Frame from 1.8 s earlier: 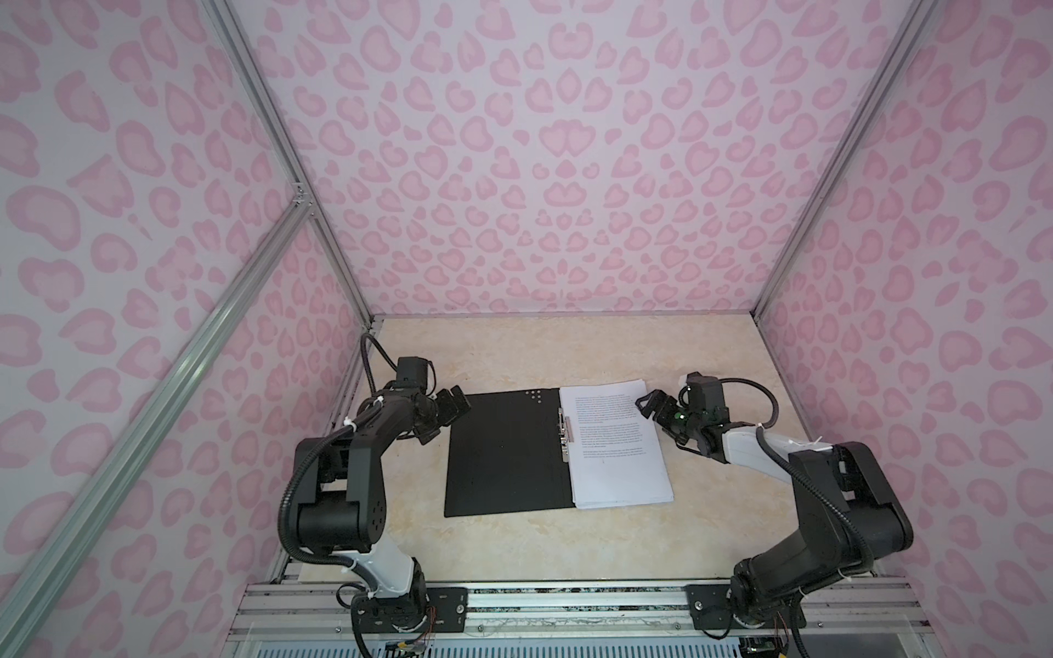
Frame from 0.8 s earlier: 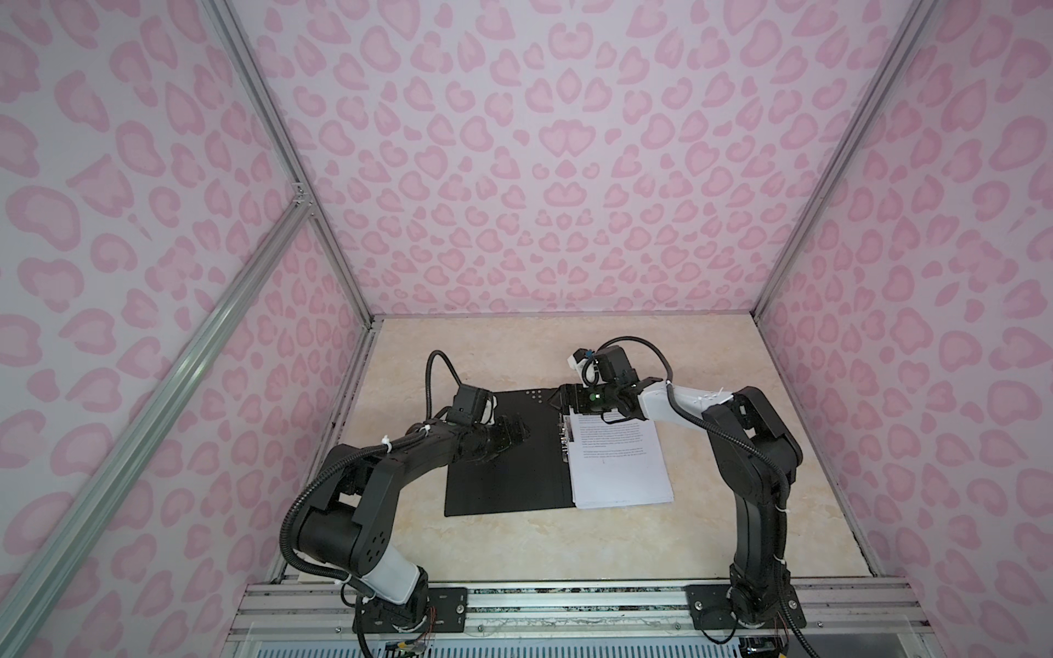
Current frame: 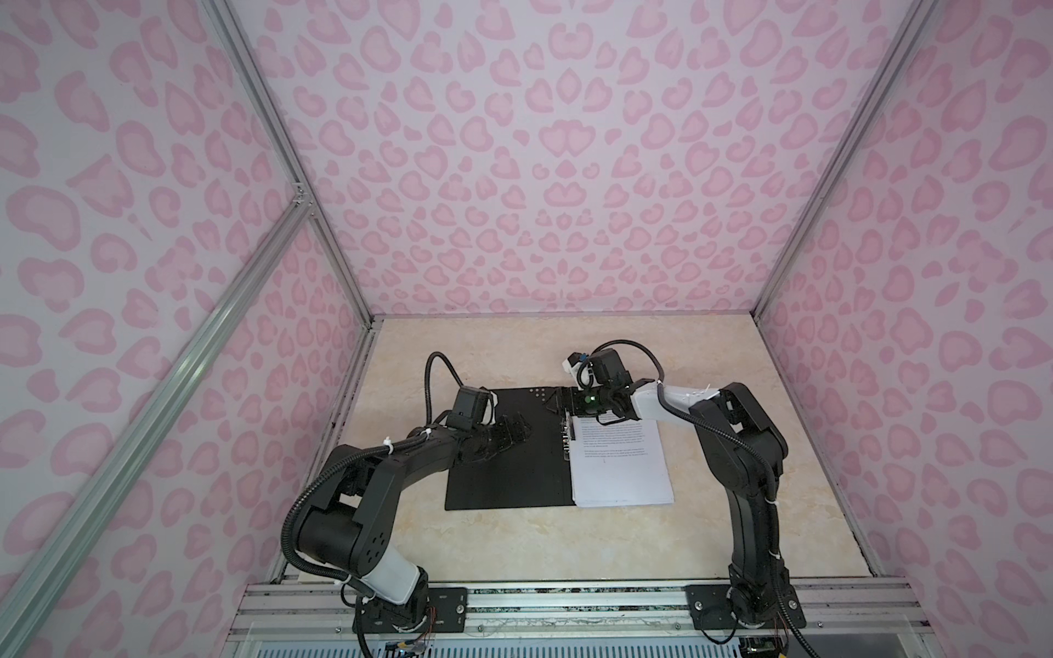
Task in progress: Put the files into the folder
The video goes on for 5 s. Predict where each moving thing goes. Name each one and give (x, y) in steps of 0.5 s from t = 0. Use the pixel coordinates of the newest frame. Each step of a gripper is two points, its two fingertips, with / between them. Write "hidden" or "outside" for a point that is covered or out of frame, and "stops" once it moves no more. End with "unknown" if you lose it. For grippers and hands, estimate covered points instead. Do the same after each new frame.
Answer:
robot's left gripper: (501, 448)/(532, 433) (501, 448)/(532, 432) (501, 447)/(531, 430) (493, 452)/(524, 434) (491, 455)/(523, 437) (493, 448)/(523, 430) (538, 419)/(558, 415) (535, 425)/(554, 420) stops
robot's right gripper: (542, 407)/(564, 407) (540, 403)/(558, 405) (537, 407)/(553, 407) (550, 445)/(567, 444) (554, 399)/(557, 399) (563, 433)/(566, 433) (572, 427)/(590, 430) (564, 414)/(579, 427) (566, 412)/(577, 427) (562, 415)/(571, 427) (562, 420)/(566, 426)

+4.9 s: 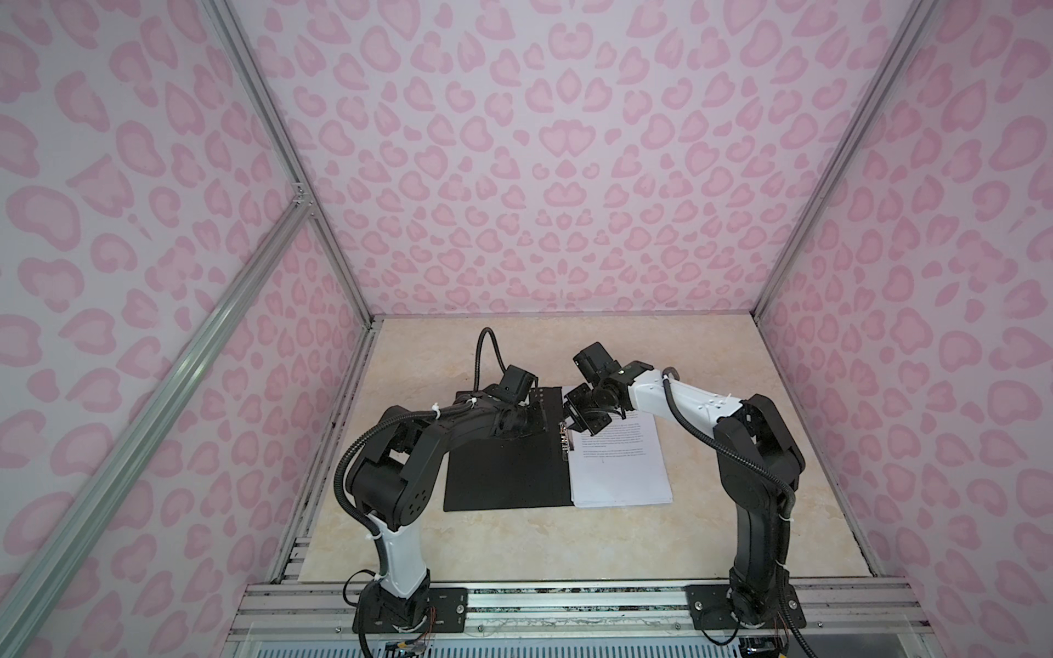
white printed paper sheets: (615, 446) (615, 446) (615, 446) (615, 444) (613, 439) (612, 435) (613, 434) (615, 434) (614, 432) (609, 430) (604, 428)
robot's left gripper: (532, 429)/(549, 424) (533, 428)/(551, 423) (535, 427)/(553, 421) (534, 426)/(550, 420) (551, 428)/(560, 425) (556, 424)/(560, 423) stops
robot's right gripper: (563, 419)/(568, 427) (561, 422)/(565, 429) (560, 422)/(564, 427) (563, 429)/(563, 430) (559, 431)/(559, 432) (558, 430)/(558, 431) (556, 431)/(557, 432) (568, 444)/(568, 444) (569, 454)/(570, 455) (566, 453)/(567, 454) (559, 451)/(559, 451)

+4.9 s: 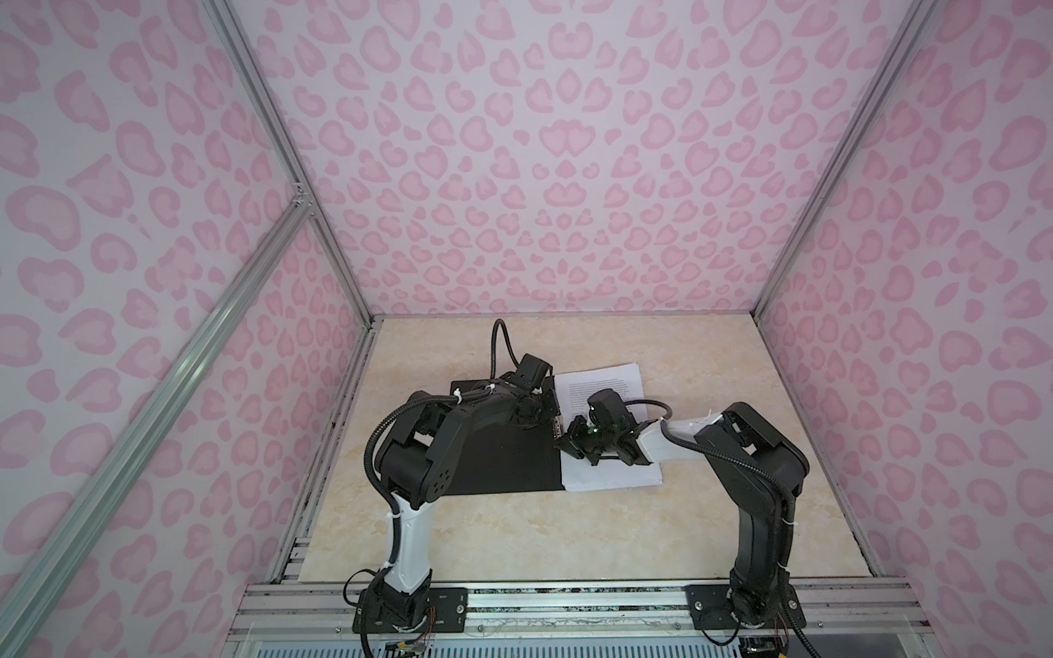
robot's left gripper: (553, 418)/(554, 418) (552, 421)/(557, 419) (552, 431)/(558, 430) (553, 436)/(557, 435) (553, 437)/(556, 437) (554, 438)/(557, 437) (554, 438)/(557, 437) (555, 438)/(558, 437) (556, 436)/(560, 434) (550, 437)/(561, 434) (513, 405)/(545, 392)
robot's right gripper: (559, 451)/(560, 451) (558, 451)/(558, 451) (557, 450)/(557, 451) (557, 450)/(558, 450) (559, 444)/(563, 448) (563, 445)/(565, 447) (562, 445)/(563, 446) (562, 444)/(563, 444) (563, 441)/(566, 443) (563, 438)/(569, 443) (576, 407)/(595, 417)

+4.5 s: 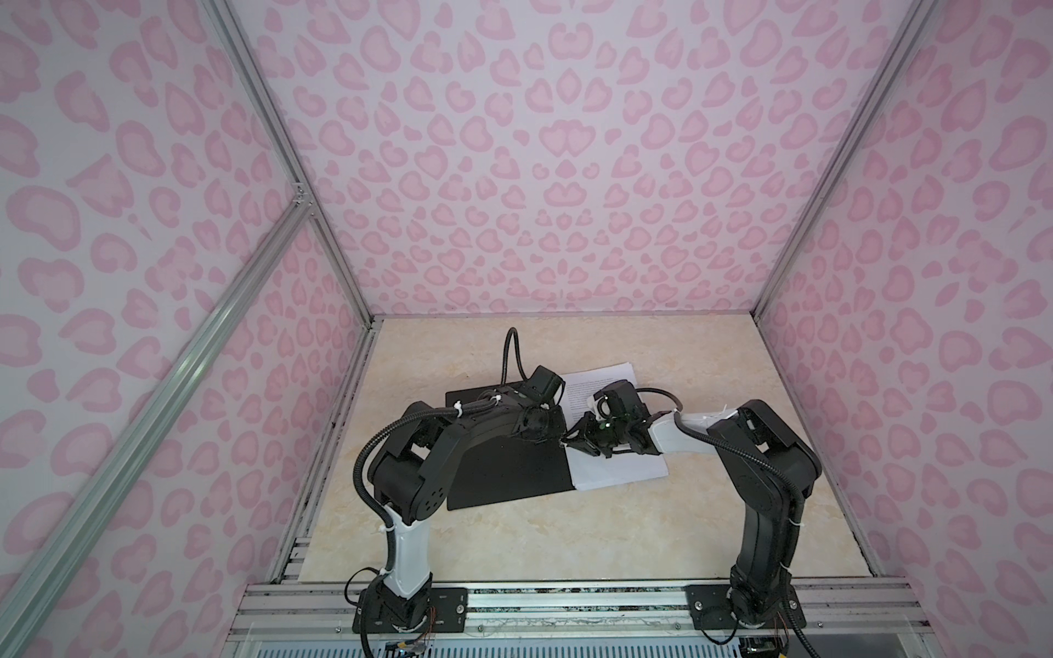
white printed paper sheets: (609, 426) (609, 426) (609, 426) (609, 426) (609, 425) (591, 427) (568, 433) stops
robot's left gripper: (550, 437)/(561, 434) (513, 405)/(545, 392) (440, 468)/(473, 446) (449, 450)/(478, 430) (456, 445)/(484, 422) (485, 401)/(511, 386) (592, 415)/(624, 410) (508, 391)/(542, 387) (382, 446)/(425, 423) (372, 438)/(413, 419) (388, 407)/(429, 396)
robot's right gripper: (563, 438)/(569, 443) (576, 407)/(595, 417) (642, 408)/(672, 421) (629, 407)/(653, 420) (628, 403)/(650, 415) (611, 411)/(631, 425) (635, 378)/(655, 399) (639, 381)/(663, 398) (667, 371)/(700, 387) (701, 411)/(743, 422) (713, 414)/(756, 426)

